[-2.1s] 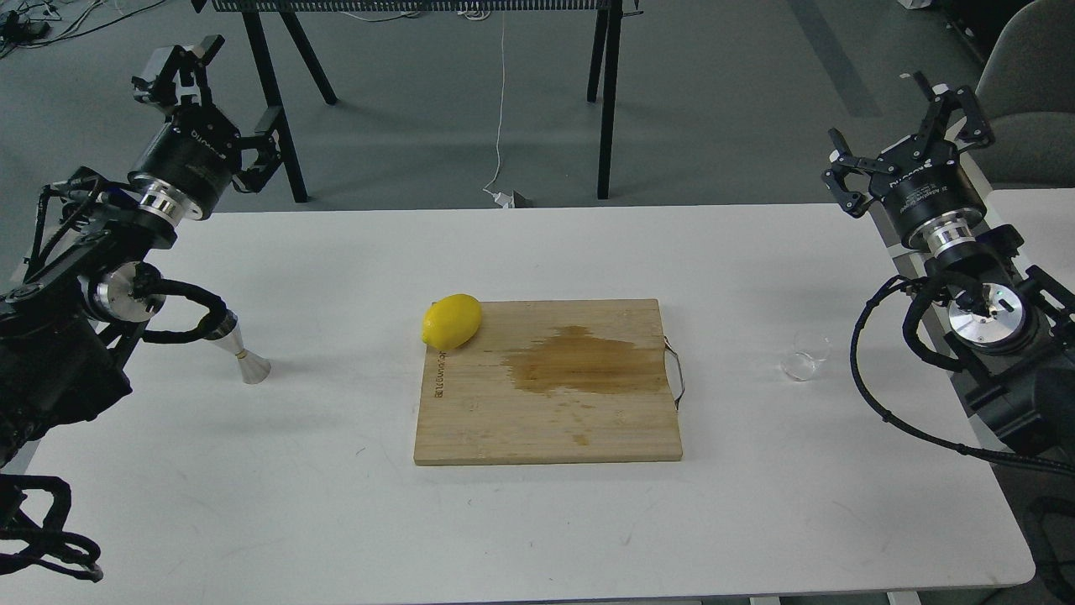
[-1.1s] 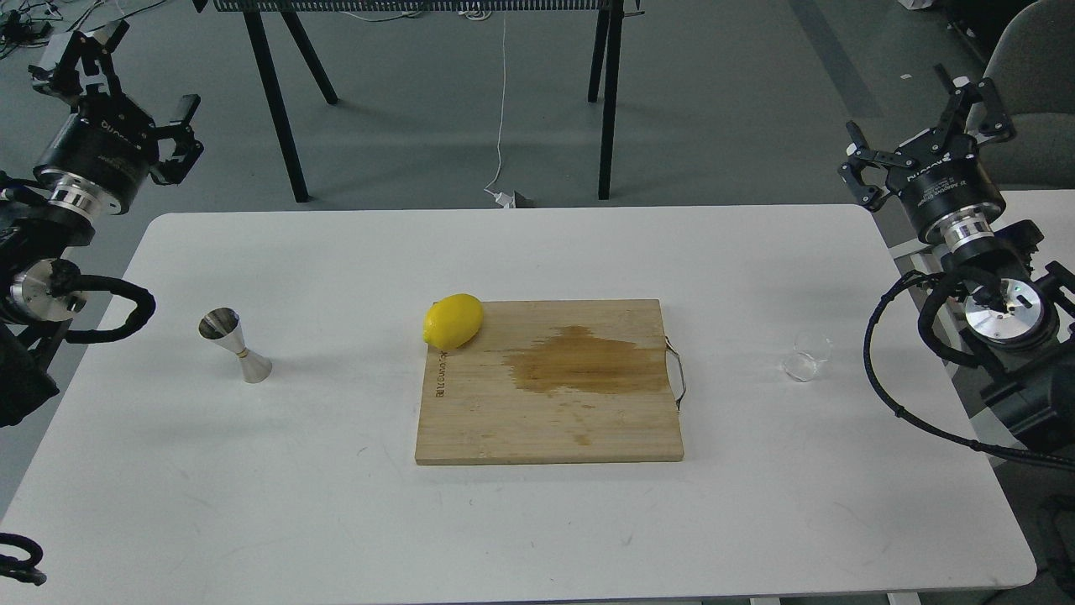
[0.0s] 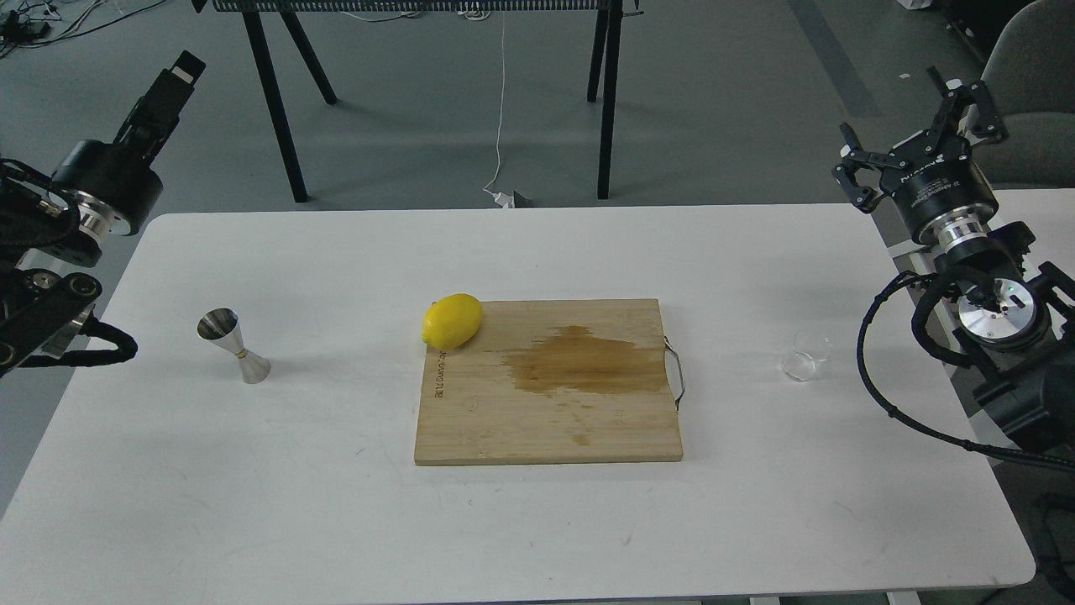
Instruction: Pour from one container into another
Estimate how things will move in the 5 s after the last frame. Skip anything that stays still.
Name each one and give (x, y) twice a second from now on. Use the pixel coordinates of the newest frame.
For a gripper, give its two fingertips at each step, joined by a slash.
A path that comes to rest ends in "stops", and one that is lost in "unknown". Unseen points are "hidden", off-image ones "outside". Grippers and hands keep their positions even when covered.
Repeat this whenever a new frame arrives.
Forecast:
robot's left gripper: (195, 68)/(167, 105) (160, 130)/(125, 163) (177, 159)/(129, 179) (183, 210)/(133, 228) (224, 250)/(174, 265) (213, 276)/(161, 292) (240, 281)/(189, 297) (218, 284)/(165, 297) (210, 294)/(153, 301) (238, 290)/(184, 297) (242, 299)/(188, 305)
robot's right gripper: (933, 72)/(852, 122) (927, 76)/(847, 126) (926, 79)/(847, 129) (925, 92)/(846, 141) (925, 101)/(847, 149) (924, 106)/(847, 153) (926, 106)/(848, 153) (926, 118)/(849, 165) stops

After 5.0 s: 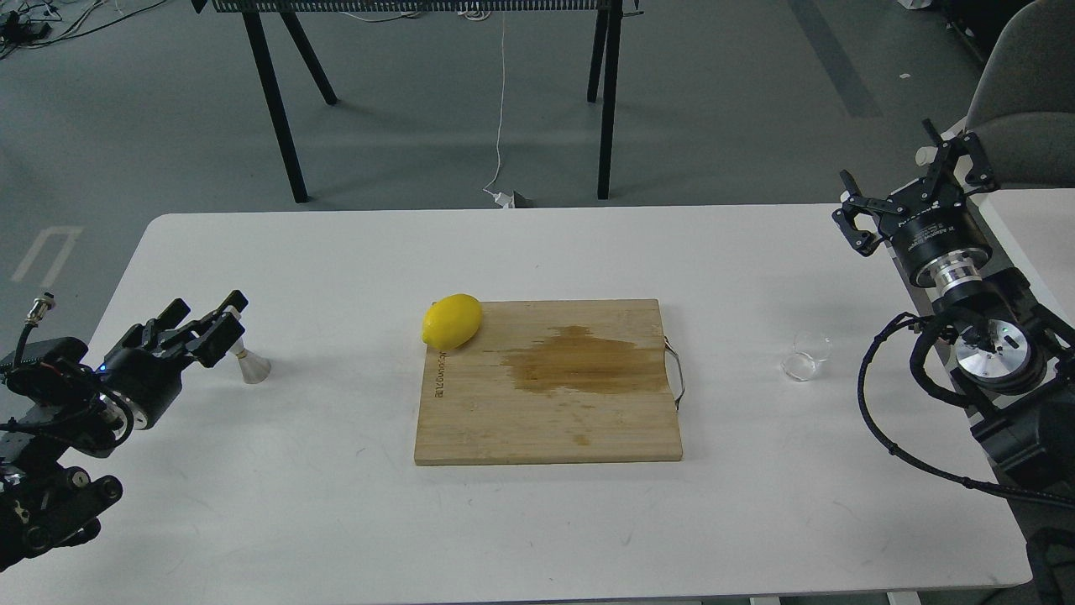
robot's left gripper: (242, 299)/(187, 305) (245, 303)/(191, 309) (255, 307)/(201, 313) (261, 312)/(208, 319) (264, 318)/(210, 325) (272, 323)/(219, 331) (275, 329)/(222, 338) (281, 333)/(227, 342) stops

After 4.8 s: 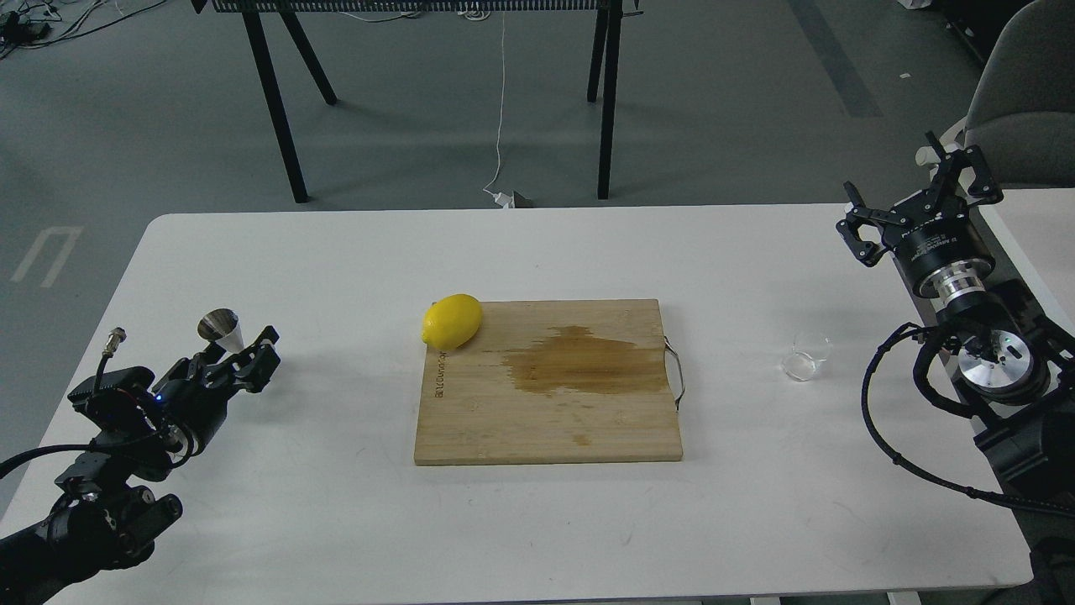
steel jigger: (235, 346) (235, 346) (235, 346) (235, 346) (231, 344) (227, 330) (230, 269) (319, 182) (450, 165) (523, 248) (550, 298)
robot's left gripper: (274, 334)/(230, 340) (274, 338)/(235, 343) (270, 340)/(236, 344) (265, 340)/(242, 342) (253, 340)/(242, 341) (251, 335)/(242, 336) (251, 274)/(241, 275) (329, 182)/(319, 180) (482, 172)/(473, 167) (574, 261)/(566, 254) (573, 314)/(566, 306)
robot's right gripper: (931, 137)/(855, 181) (931, 137)/(855, 181) (932, 138)/(856, 183) (932, 138)/(856, 182) (931, 138)/(855, 183) (931, 140)/(856, 185) (930, 138)/(854, 183) (935, 118)/(858, 164) (941, 97)/(862, 145) (933, 74)/(855, 126) (944, 64)/(865, 117)

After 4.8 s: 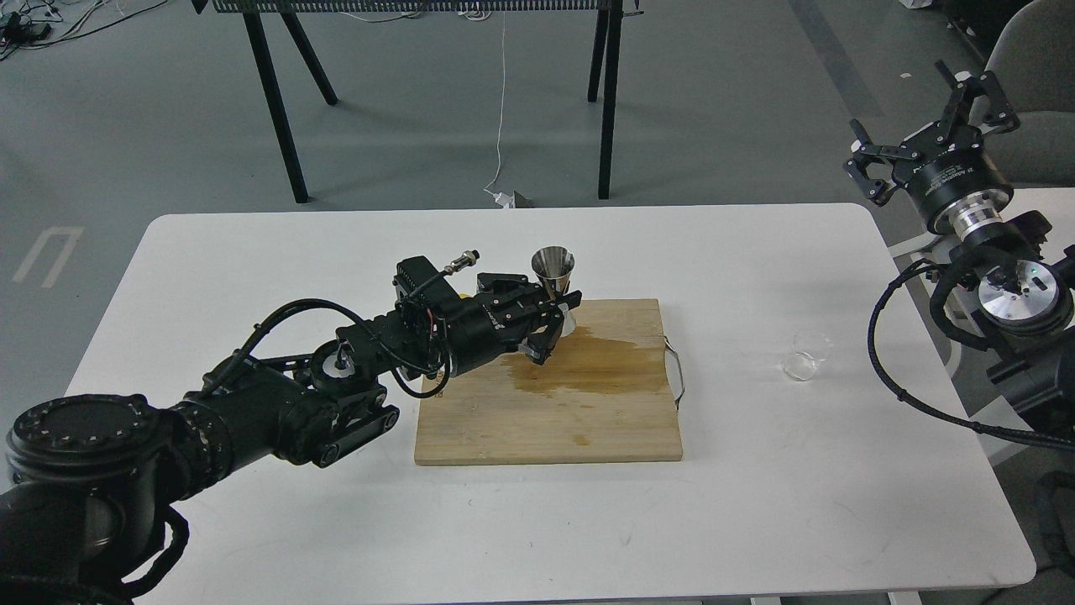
steel jigger: (554, 291) (543, 310) (531, 328) (529, 331) (528, 334) (529, 339) (534, 341) (535, 349) (536, 355) stops
robot's left gripper: (575, 296)/(568, 288) (566, 330)/(559, 323) (551, 335)/(544, 328) (550, 338)/(542, 331) (550, 338)/(542, 331) (550, 347)/(542, 340) (555, 349)/(548, 341) (561, 356)/(548, 345) (562, 363)/(544, 347) (578, 378)/(542, 345) (581, 385)/(544, 350)
robot's right gripper: (939, 67)/(859, 120) (959, 60)/(878, 114) (960, 60)/(878, 114) (960, 63)/(878, 116) (959, 68)/(878, 121) stops

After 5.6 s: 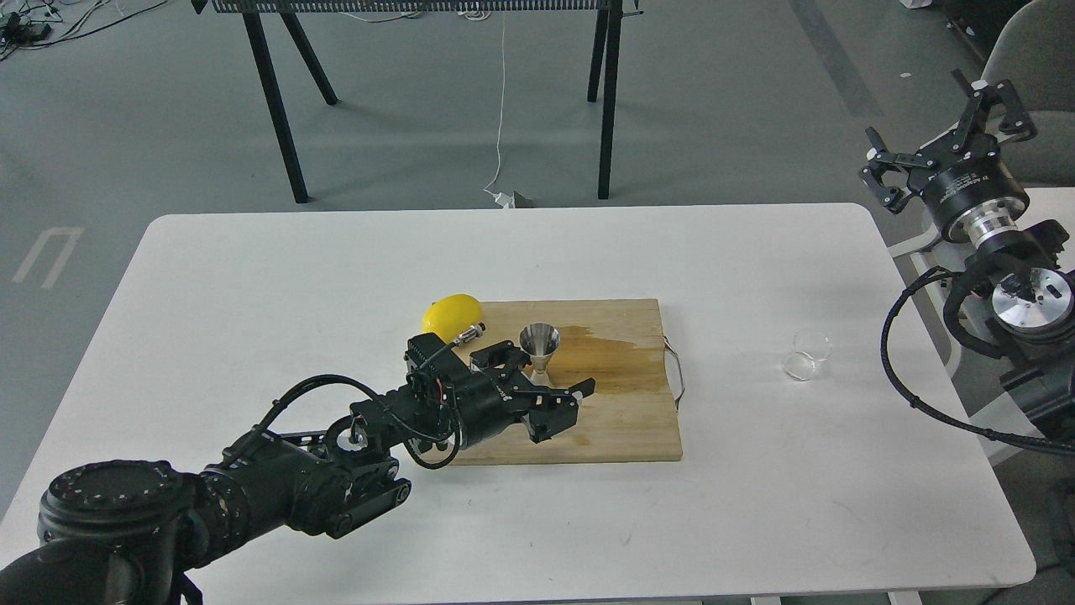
robot's left gripper: (592, 388)/(554, 353) (590, 381)/(552, 347) (583, 376)/(545, 343) (576, 377)/(538, 344) (576, 374)/(538, 341) (556, 370)/(518, 338) (554, 380)/(517, 348) (527, 379)/(490, 347) (473, 381)/(435, 352) (390, 290)/(348, 274) (293, 99)/(259, 118)
robot's right gripper: (958, 75)/(877, 126) (959, 74)/(878, 126) (959, 74)/(878, 125) (959, 77)/(878, 128) (958, 78)/(878, 129) (960, 77)/(879, 128) (959, 79)/(879, 130) (960, 79)/(880, 131) (958, 86)/(878, 136) (953, 88)/(874, 139) (923, 77)/(847, 131)

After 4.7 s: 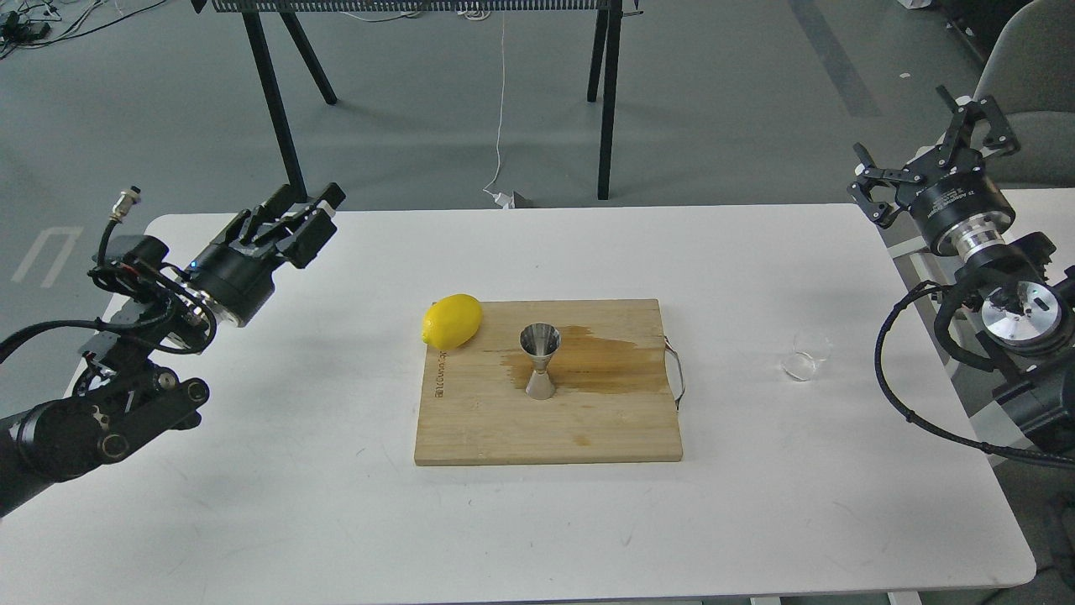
robot's left gripper: (346, 202)/(302, 200) (314, 102)/(292, 132) (249, 82)/(256, 139) (172, 33)/(207, 104) (182, 67)/(213, 134) (187, 71)/(219, 138) (189, 73)/(221, 139) (189, 77)/(221, 143) stops
robot's right gripper: (943, 91)/(865, 142) (908, 83)/(835, 138) (945, 73)/(860, 120) (1006, 158)/(915, 177) (1009, 278)/(924, 288) (951, 324)/(876, 330) (916, 328)/(844, 335) (885, 334)/(817, 345) (879, 342)/(811, 353) (865, 342)/(799, 354) (853, 346)/(789, 358)

